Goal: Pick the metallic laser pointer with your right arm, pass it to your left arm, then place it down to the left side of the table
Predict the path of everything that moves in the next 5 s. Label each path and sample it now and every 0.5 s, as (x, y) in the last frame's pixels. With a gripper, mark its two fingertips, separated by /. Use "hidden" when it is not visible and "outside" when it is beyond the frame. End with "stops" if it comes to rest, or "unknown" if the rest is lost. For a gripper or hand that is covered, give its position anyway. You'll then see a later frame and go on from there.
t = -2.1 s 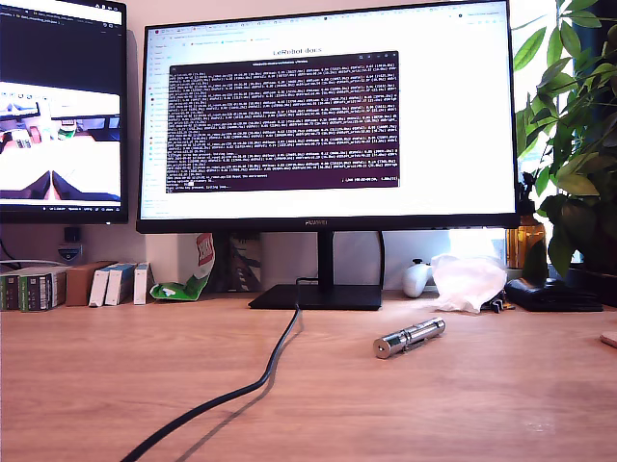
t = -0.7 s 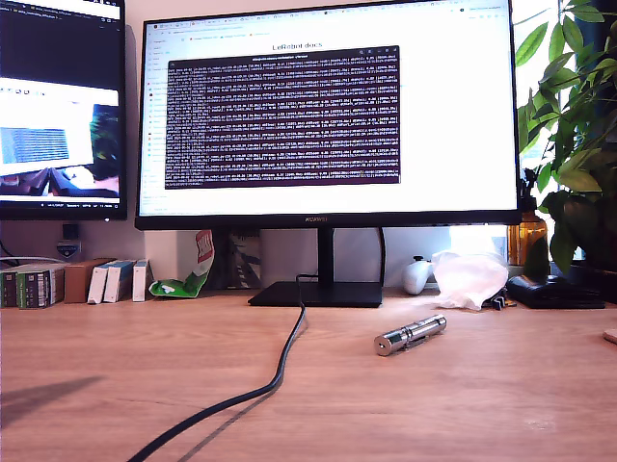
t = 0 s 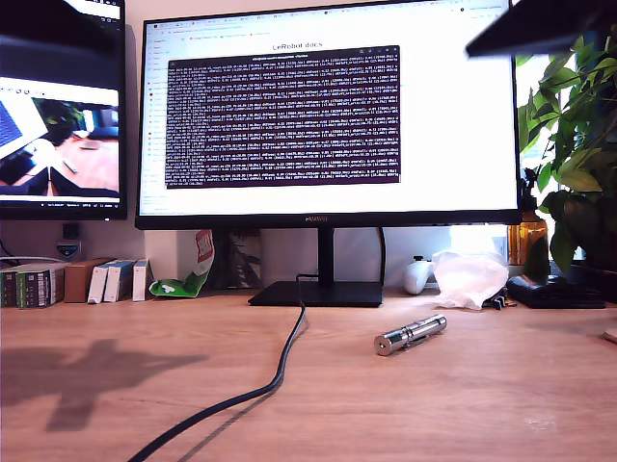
metallic laser pointer: (412, 334) (412, 334) (412, 334) (412, 334) (412, 334) (412, 334) (412, 334) (412, 334) (412, 334) (412, 334) (396, 322)
left gripper: (115, 47)/(113, 43) (127, 73)/(125, 69) (139, 99)/(137, 94) (139, 99)/(137, 94) (139, 99)/(137, 94) (139, 99)/(137, 94) (141, 96)/(139, 91) (144, 92)/(142, 87) (144, 91)/(142, 87) (143, 93)/(141, 88) (145, 88)/(143, 83)
right gripper: (467, 48)/(470, 53) (444, 156)/(449, 160) (421, 264)/(427, 268) (405, 275)/(412, 279) (390, 290)/(399, 295) (377, 317)/(396, 329) (374, 320)/(396, 335) (383, 323)/(405, 338) (381, 322)/(401, 337) (384, 332)/(403, 346) (360, 320)/(375, 333)

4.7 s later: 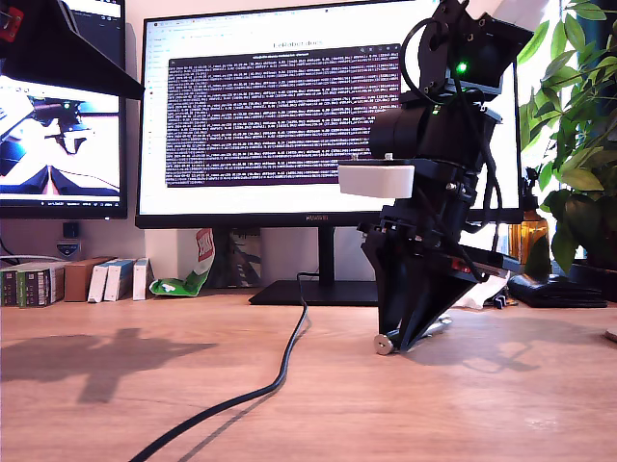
metallic laser pointer: (412, 334) (385, 314) (295, 168) (302, 29) hidden hidden hidden hidden (249, 356) (227, 366) (232, 364)
left gripper: (143, 94)/(141, 90) (147, 83)/(145, 78) outside outside outside outside outside outside outside (223, 48)/(224, 25) (198, 59)/(197, 46)
right gripper: (386, 338)/(403, 351) (342, 307)/(356, 320) (256, 144)/(264, 154) outside outside outside outside outside outside outside outside

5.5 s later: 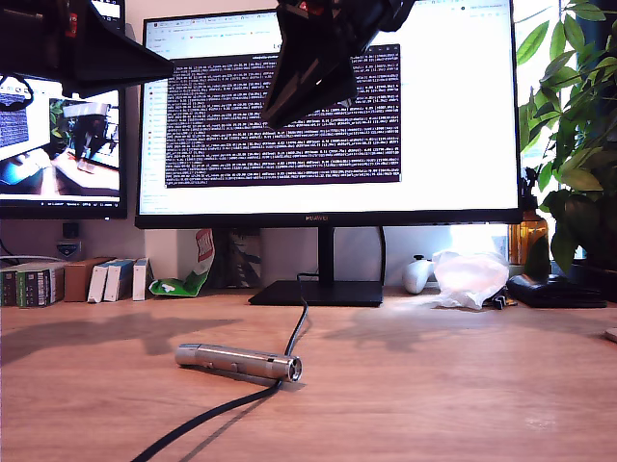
metallic laser pointer: (238, 362) (238, 362) (238, 362) (238, 362) (238, 362) (239, 361) (233, 340) (265, 207) hidden hidden hidden
left gripper: (173, 71)/(171, 66) (159, 107)/(157, 102) (145, 142)/(143, 137) (138, 145)/(136, 141) (136, 147)/(134, 142) (136, 147)/(134, 142) (137, 144)/(135, 139) (136, 93)/(134, 88) outside outside outside
right gripper: (263, 119)/(273, 128) (265, 182)/(274, 187) (267, 244)/(275, 246) (232, 307)/(253, 307) (220, 355)/(250, 347) (222, 369)/(245, 359) (216, 347)/(238, 338) (252, 211)/(270, 204) outside outside outside

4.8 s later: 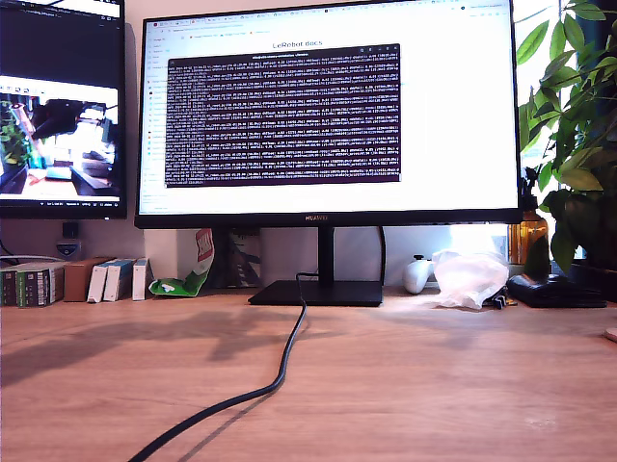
metallic laser pointer: hidden hidden hidden hidden hidden hidden hidden (121, 33) (96, 96) (73, 138) (50, 193)
left gripper: outside outside outside outside outside outside outside (148, 64)/(151, 55) (112, 144)/(120, 135) (75, 186)/(87, 177) (37, 236)/(52, 227)

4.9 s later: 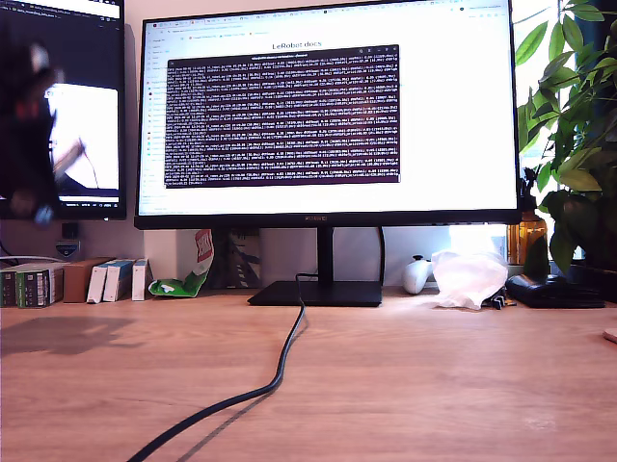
metallic laser pointer: (52, 178) (40, 255) (24, 299) (22, 313) (27, 336) (27, 341) stops
left gripper: (40, 221)/(55, 212) (24, 295)/(42, 286) (3, 332)/(10, 314) (0, 337)/(2, 321) (0, 339)/(0, 317) (12, 304)/(21, 293) outside outside outside outside outside

